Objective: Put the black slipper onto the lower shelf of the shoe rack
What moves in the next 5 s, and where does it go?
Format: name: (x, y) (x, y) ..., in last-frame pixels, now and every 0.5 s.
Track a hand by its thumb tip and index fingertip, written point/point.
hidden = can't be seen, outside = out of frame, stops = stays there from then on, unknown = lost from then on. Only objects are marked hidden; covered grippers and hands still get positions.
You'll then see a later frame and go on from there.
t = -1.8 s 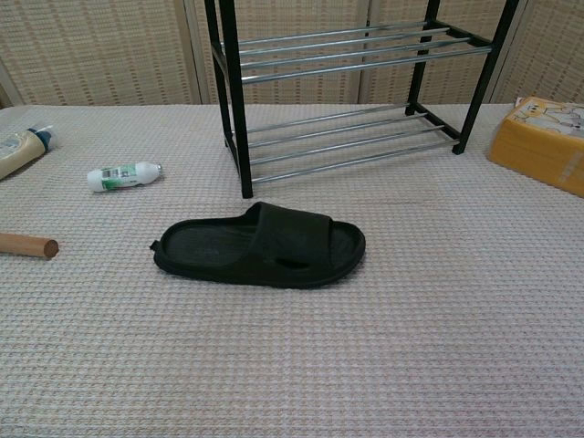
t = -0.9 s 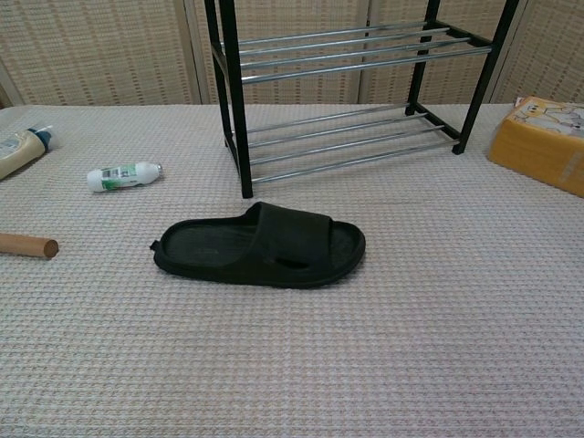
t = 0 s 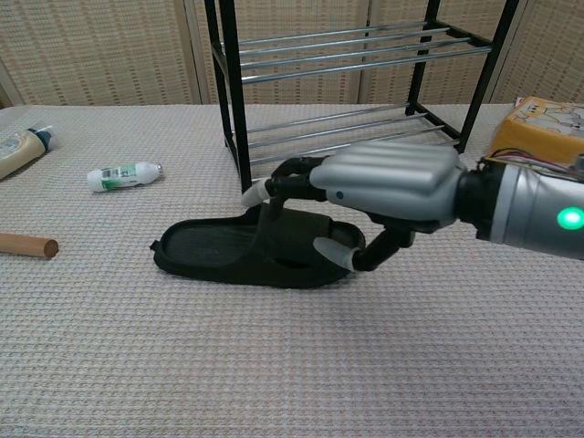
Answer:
black slipper: (262, 248) (262, 248) (296, 253) (342, 254) (358, 253) (364, 250) (382, 235) (394, 217) (393, 214) (391, 211) (386, 206)
five-fingered robot hand: (316, 243)/(244, 202) (271, 239)/(212, 221) (307, 230)/(251, 224) (371, 223)/(309, 188) (365, 266)/(291, 213) (353, 313)/(272, 267) (414, 304)/(335, 260) (483, 260)/(413, 200) (486, 239)/(431, 157) (464, 239)/(422, 160) (447, 230)/(407, 157)

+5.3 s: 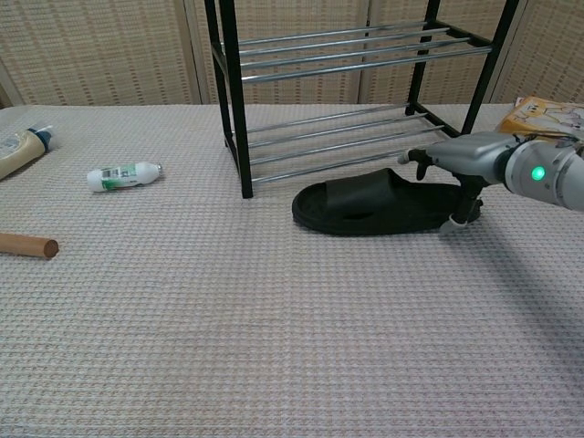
black slipper: (383, 204) (381, 204) (378, 203) (376, 199) (378, 182) (401, 149) (394, 130) (383, 127) (374, 126) (368, 134) (367, 138)
five-fingered robot hand: (441, 231)/(399, 161) (432, 232)/(394, 164) (427, 232)/(392, 165) (424, 231)/(393, 166) (428, 215)/(399, 156) (453, 181)/(422, 122) (431, 159)/(417, 109) (410, 156)/(407, 108) (399, 151)/(400, 93) (397, 153)/(395, 94) (407, 154)/(401, 90)

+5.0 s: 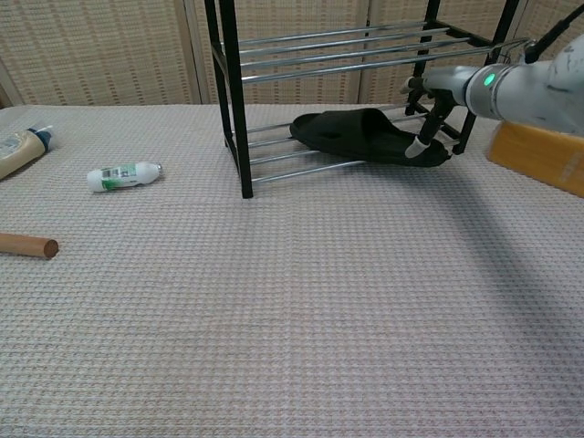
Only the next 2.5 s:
black slipper: (367, 138) (367, 138) (364, 137) (354, 136) stops
five-fingered robot hand: (407, 154)/(401, 90) (452, 180)/(427, 113) (448, 196)/(423, 128) (433, 205)/(403, 136) (449, 196)/(418, 123) (514, 184)/(476, 98)

